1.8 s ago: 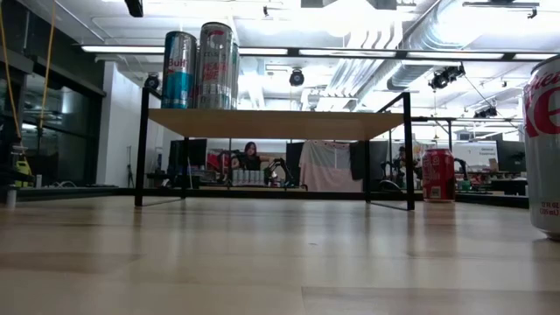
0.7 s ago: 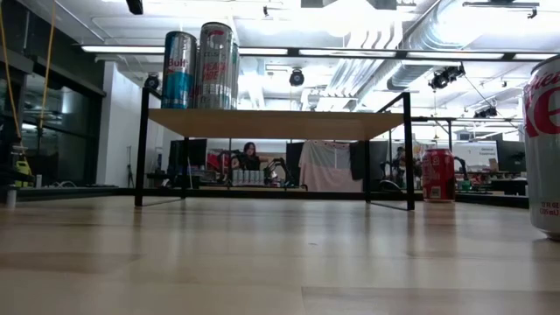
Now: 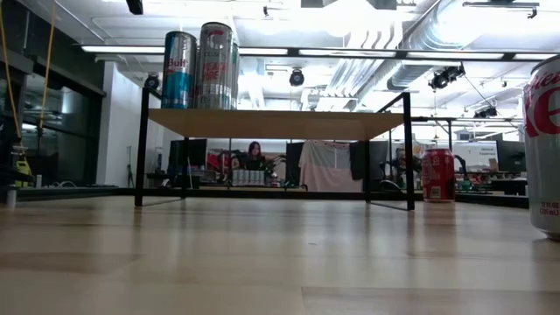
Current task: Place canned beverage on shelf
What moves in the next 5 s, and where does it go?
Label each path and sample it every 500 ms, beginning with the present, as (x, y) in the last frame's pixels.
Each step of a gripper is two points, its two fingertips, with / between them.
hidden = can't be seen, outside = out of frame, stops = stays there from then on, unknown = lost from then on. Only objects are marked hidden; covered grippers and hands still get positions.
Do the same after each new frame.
silver Celsius can: hidden hidden hidden hidden hidden (322, 13) (321, 11) (320, 8) (318, 5) (313, 6) (293, 5)
robot's left gripper: outside outside outside outside outside outside outside outside (300, 10)/outside (309, 20)/outside (295, 22)/(301, 8)
robot's right gripper: outside outside outside outside outside outside/(362, 3) outside/(353, 16) outside/(353, 15) outside/(348, 7) outside/(342, 7) outside/(350, 0)

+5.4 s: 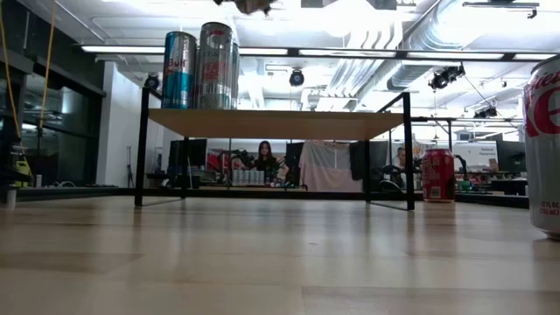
silver Celsius can: (255, 1) hidden hidden hidden (315, 1) (308, 22) (293, 56) (287, 69) stops
robot's right gripper: outside outside outside outside outside outside/(308, 18) (276, 50)/(282, 64) (273, 55)/(281, 70) (285, 50)/(294, 69) (316, 35)/(324, 56) (287, 61)/(287, 62)

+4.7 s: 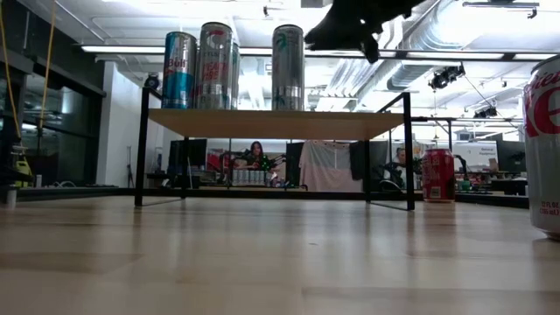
silver Celsius can: (288, 69) (288, 70) (291, 78) (289, 82) (285, 85) (275, 85) (268, 86) (267, 86) (266, 86) (260, 85) (248, 84)
robot's right gripper: (306, 45)/(307, 49) (287, 71)/(287, 71) (295, 86)/(295, 86) (303, 96)/(303, 96) (302, 89)/(302, 89) (292, 87)/(292, 87) (283, 93)/(283, 93) (287, 96)/(287, 96) (290, 95)/(290, 95) (284, 90)/(284, 90) (263, 95)/(263, 95)

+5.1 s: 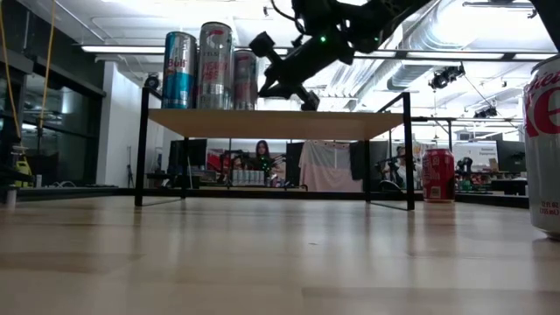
silver Celsius can: (244, 84) (244, 84) (244, 84) (240, 86) (238, 87) (238, 87) (234, 88) stops
robot's right gripper: (260, 94)/(260, 94) (267, 101)/(267, 101) (263, 92)/(263, 92) (256, 86)/(256, 86) (259, 90)/(259, 90) (256, 88)/(256, 88) (252, 85)/(252, 85) (263, 76)/(263, 76) (316, 3)/(316, 3) outside outside

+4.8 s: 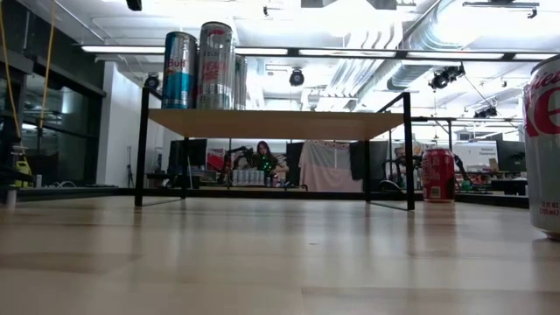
red soda can: (438, 175) (438, 175) (438, 175) (438, 175) (439, 175) (432, 175) (424, 175) stops
robot's right gripper: outside (356, 29)/(364, 40) (395, 79)/(420, 82) (420, 121)/(446, 117) (423, 154)/(449, 148) (432, 163)/(459, 156) (406, 163)/(433, 160) (410, 164)/(437, 161) (410, 165)/(436, 161) (414, 128)/(439, 127) (406, 129)/(436, 130)

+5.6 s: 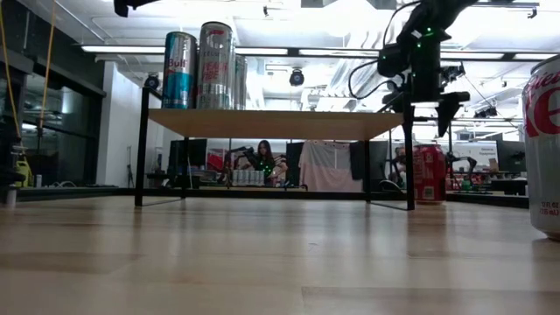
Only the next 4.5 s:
red soda can: (428, 174) (427, 174) (427, 174) (425, 145) (422, 108) (351, 41) (329, 63) (328, 74) stops
robot's right gripper: (409, 137)/(439, 136) (409, 157)/(443, 157) (410, 167)/(445, 166) (407, 166)/(441, 166) (424, 123)/(447, 120) (341, 13)/(355, 31) (324, 51)/(331, 64) (318, 64)/(327, 76) (322, 68)/(332, 79) (325, 68)/(335, 79)

